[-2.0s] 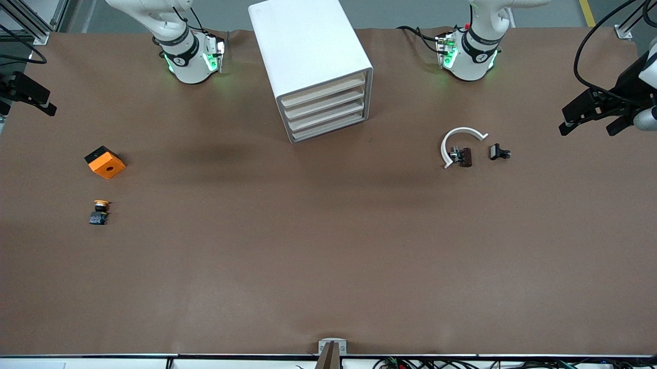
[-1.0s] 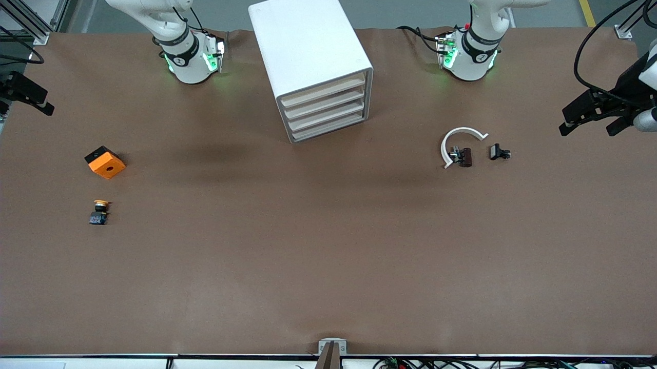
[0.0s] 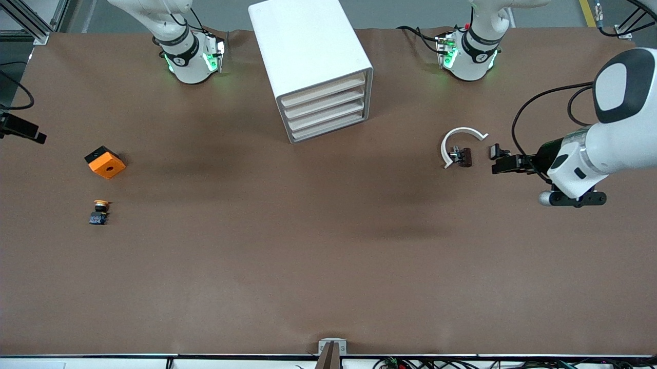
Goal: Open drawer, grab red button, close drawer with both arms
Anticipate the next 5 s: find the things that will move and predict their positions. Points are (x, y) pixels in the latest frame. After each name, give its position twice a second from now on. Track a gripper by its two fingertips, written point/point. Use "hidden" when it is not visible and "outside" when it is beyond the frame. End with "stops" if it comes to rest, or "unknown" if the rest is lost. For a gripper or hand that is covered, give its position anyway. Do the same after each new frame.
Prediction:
robot's left gripper: (494, 170)/(526, 170) (453, 184)/(481, 177) (430, 189)/(451, 168) (431, 166)/(448, 138) (415, 158)/(428, 129) (399, 158)/(409, 133) (391, 152)/(400, 128) (377, 144)/(384, 122) (366, 138)/(369, 120) (357, 131)/(359, 114) (352, 116)/(352, 105)
robot's right gripper: (7, 134)/(45, 139) outside/(28, 166) (21, 179)/(53, 182) (50, 201)/(79, 204) (75, 209)/(100, 213) (82, 212)/(106, 215) (89, 214)/(111, 216) (94, 218)/(105, 218) (88, 219)/(99, 220) stops

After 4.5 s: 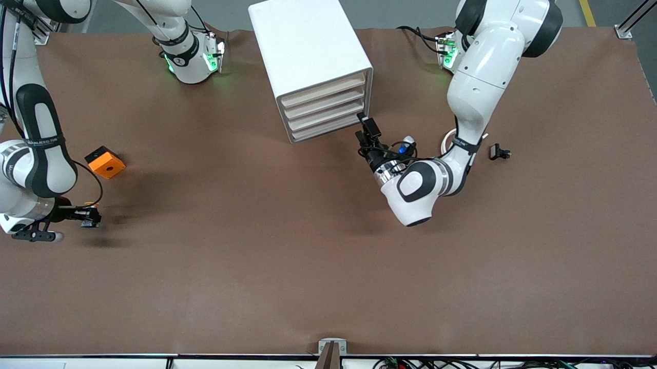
white drawer: (312, 64) (312, 64) (312, 64) (312, 64) (312, 64) (312, 64) (312, 64) (313, 67) (316, 77) (319, 86) (321, 92)
robot's left gripper: (357, 130)/(359, 113) (352, 115)/(352, 105) (354, 107)/(354, 98) (358, 104)/(358, 97) (360, 97)/(359, 89) (358, 93)/(358, 87) (358, 91)/(357, 89) (357, 92)/(357, 90) (362, 104)/(361, 102) (365, 111)/(364, 108) (368, 117)/(367, 114)

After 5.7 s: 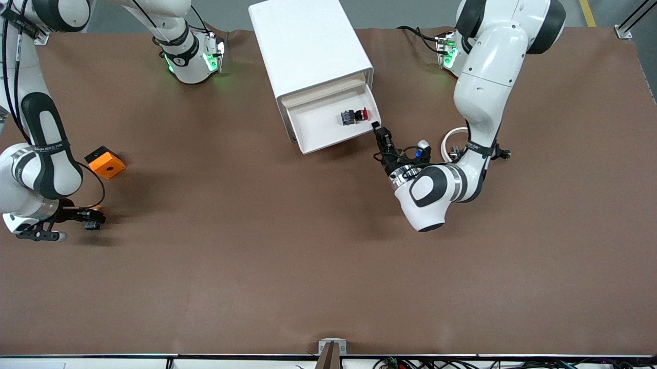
white drawer: (325, 101) (328, 108) (333, 116) stops
red push button: (354, 116) (358, 122) (362, 130) (362, 132) (361, 133) (361, 133) (361, 133) (361, 133) (361, 134) (355, 140) (340, 154)
robot's left gripper: (374, 125)/(373, 122) (377, 131)/(377, 128) (383, 138)/(382, 135) (385, 144)/(384, 136) (388, 153)/(386, 135) (393, 156)/(393, 136) (402, 154)/(409, 127) (424, 170)/(436, 139) (439, 186)/(460, 159) (441, 188)/(469, 172) (432, 204)/(460, 190)
robot's right gripper: (82, 218)/(102, 220) (75, 211)/(99, 220) (125, 193)/(149, 211) (159, 178)/(182, 202) (242, 144)/(259, 174) (312, 116)/(325, 145) (334, 117)/(345, 144) (336, 116)/(348, 143) (347, 118)/(358, 143) (349, 117)/(359, 141) (353, 127)/(358, 138)

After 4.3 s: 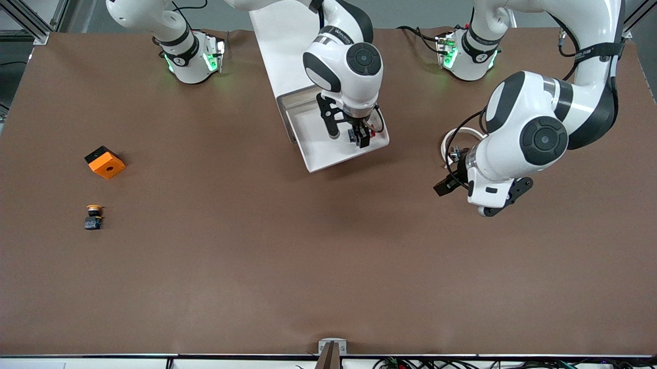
white drawer: (334, 118) (334, 118) (334, 118) (334, 118) (334, 118) (334, 118) (334, 118) (334, 118) (332, 116) (329, 109) (323, 98)
red push button: (361, 134) (346, 148) (331, 162) (315, 176) (273, 188) (235, 200) (208, 204) (168, 206) (149, 207) (141, 207) (140, 208)
robot's left gripper: (440, 187)/(466, 167) (437, 201)/(465, 187) (429, 203)/(458, 192) (409, 199)/(440, 190) (371, 194)/(400, 186) (350, 196)/(379, 188) (336, 193)/(363, 183) (326, 183)/(353, 174) (324, 172)/(350, 163) (318, 164)/(344, 154) (311, 154)/(336, 144)
robot's right gripper: (349, 117)/(359, 142) (352, 124)/(358, 138) (347, 139)/(353, 150) (305, 176)/(315, 185) (264, 192)/(276, 198) (228, 206)/(240, 210) (200, 209)/(213, 211) (161, 213)/(173, 213) (135, 211)/(147, 212) stops

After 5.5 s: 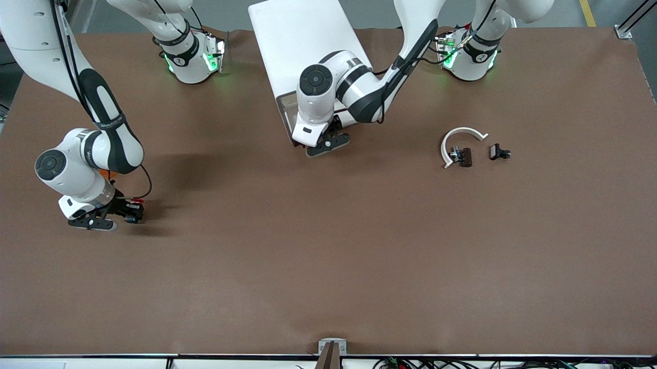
white drawer: (318, 83) (313, 68) stops
robot's left gripper: (303, 143)/(328, 133) (298, 131)/(323, 120) (300, 127)/(324, 116) (300, 127)/(324, 116) (307, 148)/(331, 135) (328, 179)/(354, 169) (377, 215)/(405, 205) (462, 226)/(494, 220) (533, 185)/(566, 182) (544, 149)/(580, 148) (567, 138)/(606, 136)
robot's right gripper: (127, 216)/(138, 217) (127, 218)/(139, 219) (122, 220)/(144, 222) (108, 204)/(135, 206) (76, 171)/(107, 173) (65, 129)/(100, 133) (58, 128)/(94, 131) (34, 149)/(72, 154) (27, 151)/(67, 156) (23, 141)/(61, 148) (0, 124)/(43, 130)

